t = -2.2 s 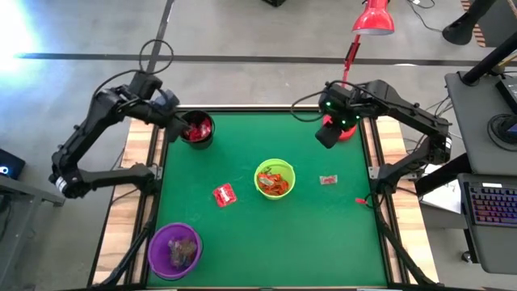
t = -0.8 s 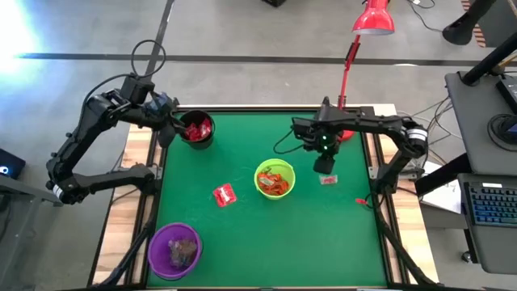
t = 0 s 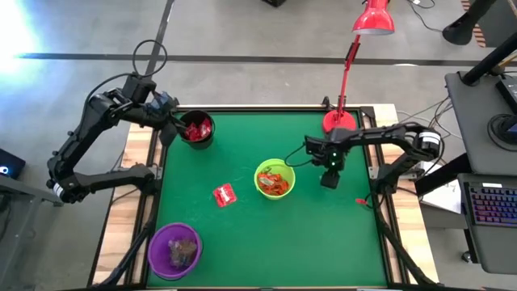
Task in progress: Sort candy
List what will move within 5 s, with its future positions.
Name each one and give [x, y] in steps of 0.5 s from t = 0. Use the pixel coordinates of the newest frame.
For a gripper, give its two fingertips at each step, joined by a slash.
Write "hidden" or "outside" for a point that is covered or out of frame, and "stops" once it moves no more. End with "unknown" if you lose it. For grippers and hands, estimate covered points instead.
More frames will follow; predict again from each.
small pink candy packet: hidden hidden hidden hidden hidden [246, 142] [227, 138] [223, 133] [225, 130] [227, 130] [225, 136]
robot's left gripper: [185, 126]/[187, 129] [185, 126]/[187, 129] [185, 126]/[187, 129] [187, 126]/[189, 129] [199, 140]/[198, 141] [202, 141]/[200, 144] [207, 133]/[206, 137] [217, 133]/[215, 138] [227, 130]/[225, 135] stops
robot's right gripper: [332, 181]/[334, 173] [328, 181]/[330, 175] [331, 180]/[331, 180] [322, 164]/[322, 164] [296, 138]/[297, 138] [258, 150]/[258, 150] [224, 144]/[224, 144] [224, 139]/[224, 139] [226, 137]/[226, 137] [228, 138]/[228, 138] [226, 143]/[228, 139]

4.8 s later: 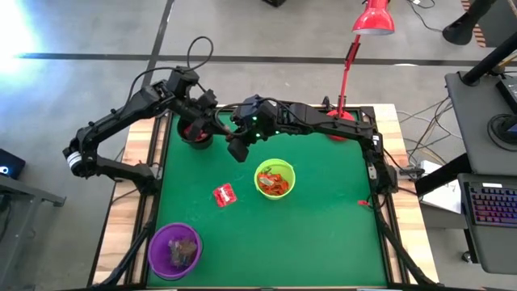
small pink candy packet: [228, 130] [220, 145] [196, 171] [181, 196] [169, 221] [163, 242] [165, 251] [183, 258] stops
robot's left gripper: [228, 132]/[228, 133] [224, 138]/[224, 138] [197, 168]/[197, 168] [178, 196]/[178, 196] [168, 218]/[168, 219] [164, 242]/[164, 242] [166, 247]/[166, 249] [167, 244]/[165, 250] [182, 219]/[182, 225] [198, 196]/[200, 202] [205, 185]/[214, 187]
robot's right gripper: [227, 139]/[228, 139] [227, 148]/[230, 142] [236, 151]/[239, 145] [236, 151]/[239, 145] [238, 152]/[241, 146] [239, 152]/[242, 146] [239, 152]/[242, 146] [240, 152]/[242, 146] [256, 151]/[258, 145] [275, 148]/[277, 142] [278, 145]/[279, 138]

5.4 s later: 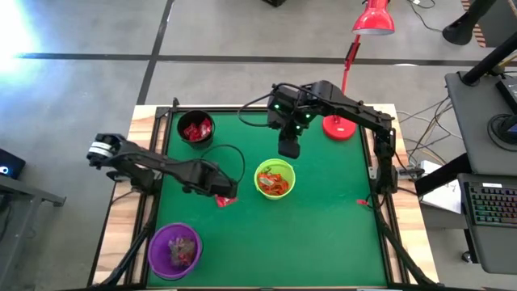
red candy packet: [225, 195] [225, 195] [225, 195] [226, 195] [225, 195] [220, 194] [212, 185] [202, 156] [196, 140] [194, 135] [193, 132]
robot's left gripper: [211, 189]/[220, 190] [218, 191]/[227, 191] [217, 194]/[226, 194] [220, 192]/[221, 193] [222, 192]/[222, 192] [219, 191]/[219, 191] [214, 184]/[214, 184] [204, 149]/[204, 149] [192, 124]/[192, 124] [192, 119]/[192, 119] [191, 121]/[194, 122]
robot's right gripper: [279, 145]/[280, 138] [280, 147]/[281, 141] [280, 149]/[280, 142] [281, 150]/[281, 143] [282, 149]/[282, 142] [282, 149]/[282, 142] [288, 145]/[288, 138] [291, 143]/[291, 136] [292, 143]/[291, 136] [292, 143]/[291, 135] [292, 135]/[293, 128]

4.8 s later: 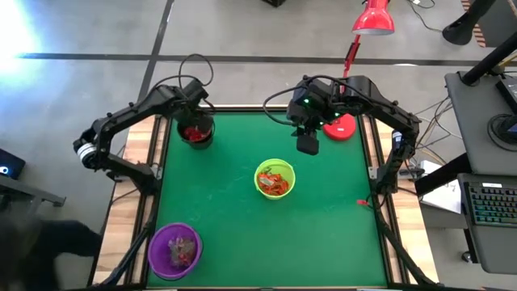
robot's left gripper: [192, 121]/[193, 122] [191, 119]/[195, 121] [228, 126]/[231, 130] [234, 153]/[235, 157] [221, 164]/[221, 168] [212, 168]/[211, 172] [212, 170]/[211, 174] [213, 171]/[213, 174] [204, 166]/[203, 169] [195, 161]/[193, 165] [195, 162]/[193, 165]
robot's right gripper: [292, 136]/[293, 128] [293, 134]/[295, 127] [311, 137]/[311, 129] [320, 172]/[315, 164] [318, 180]/[314, 173] [322, 177]/[318, 170] [324, 176]/[320, 169] [324, 178]/[321, 171] [324, 178]/[321, 171] [333, 181]/[327, 174] [332, 168]/[329, 161]

